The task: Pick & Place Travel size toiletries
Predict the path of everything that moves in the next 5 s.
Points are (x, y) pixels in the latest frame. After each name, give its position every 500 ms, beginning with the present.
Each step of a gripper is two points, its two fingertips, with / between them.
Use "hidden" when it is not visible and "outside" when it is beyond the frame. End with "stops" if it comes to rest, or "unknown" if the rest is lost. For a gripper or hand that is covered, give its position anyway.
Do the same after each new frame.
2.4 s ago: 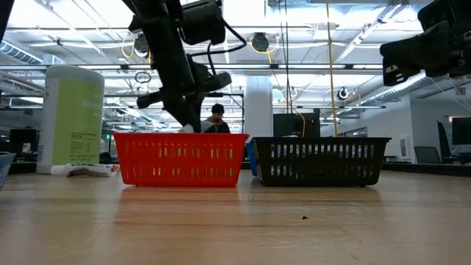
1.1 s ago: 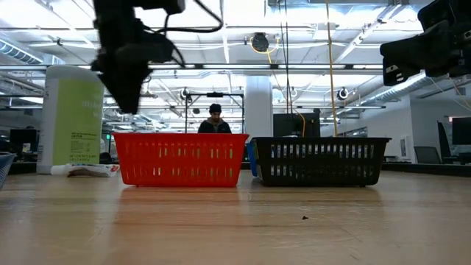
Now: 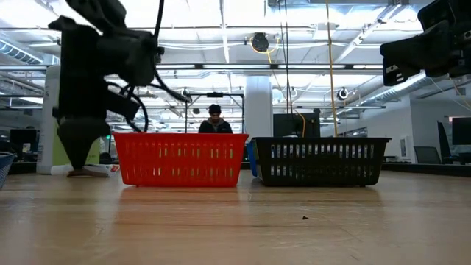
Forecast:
white toothpaste tube: (85, 170) (86, 171) (87, 172) (88, 172) (89, 170) (90, 167) (118, 140) (153, 107) (189, 74) (201, 103) (204, 130)
robot's left gripper: (73, 158)/(74, 166) (82, 175)/(81, 181) (83, 180)/(81, 183) (93, 179)/(92, 181) (96, 177)/(96, 181) (88, 177)/(88, 177) (100, 145)/(100, 145) (170, 83)/(170, 83) (198, 69)/(199, 69) (203, 105)/(203, 105) (200, 143)/(200, 143)

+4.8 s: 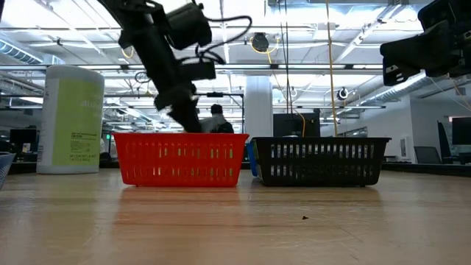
robot's left gripper: (201, 134)/(200, 135) (200, 142)/(200, 143) (199, 138)/(199, 141) (199, 98)/(202, 100) (192, 32)/(193, 24) (179, 3)/outside outside outside outside outside outside

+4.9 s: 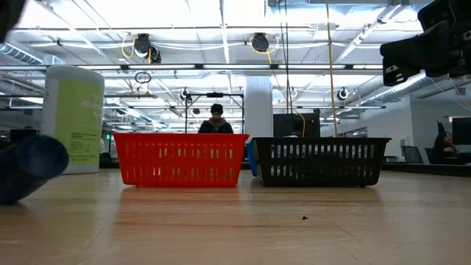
dark blue tube: hidden hidden hidden hidden hidden hidden hidden (56, 137) (93, 88) (130, 40) (162, 2)
dark blue bottle: (25, 169) (32, 171) stops
robot's left gripper: outside outside outside outside outside outside outside (69, 138)/(71, 137) (147, 55)/(148, 54) (198, 18)/(199, 16) outside

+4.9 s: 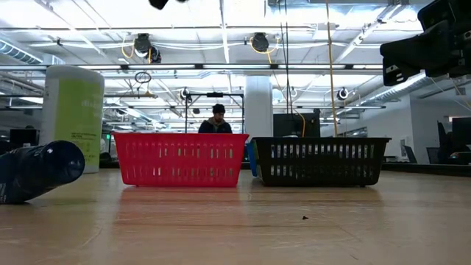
dark blue tube: (159, 1) (176, 2) (193, 3) (162, 20) (140, 44) (165, 66) (183, 96) (182, 136) (185, 163) (185, 169) (185, 169)
robot's left gripper: outside outside outside outside (157, 39)/(157, 38) (179, 55)/(179, 55) (194, 103)/(194, 102) (190, 139)/(190, 138) (194, 101)/(194, 95) (117, 47)/(105, 26) (36, 90)/outside

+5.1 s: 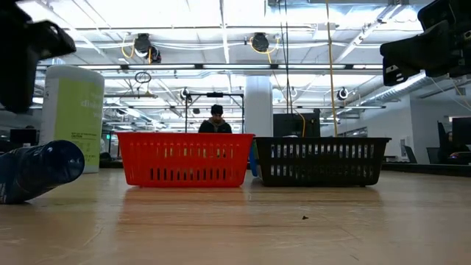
dark blue bottle: (35, 172) (40, 164) (45, 157) (97, 141) (181, 118) (203, 123) (210, 135) (217, 147) stops
robot's left gripper: (35, 108)/outside (57, 147)/(27, 143) (44, 205)/(11, 213) (157, 55)/(155, 53) (200, 99)/(198, 98) (202, 106)/(198, 99) (122, 9)/outside (102, 23)/(87, 4) (86, 28)/(64, 9) (95, 57)/(73, 42) (100, 61)/(81, 49)

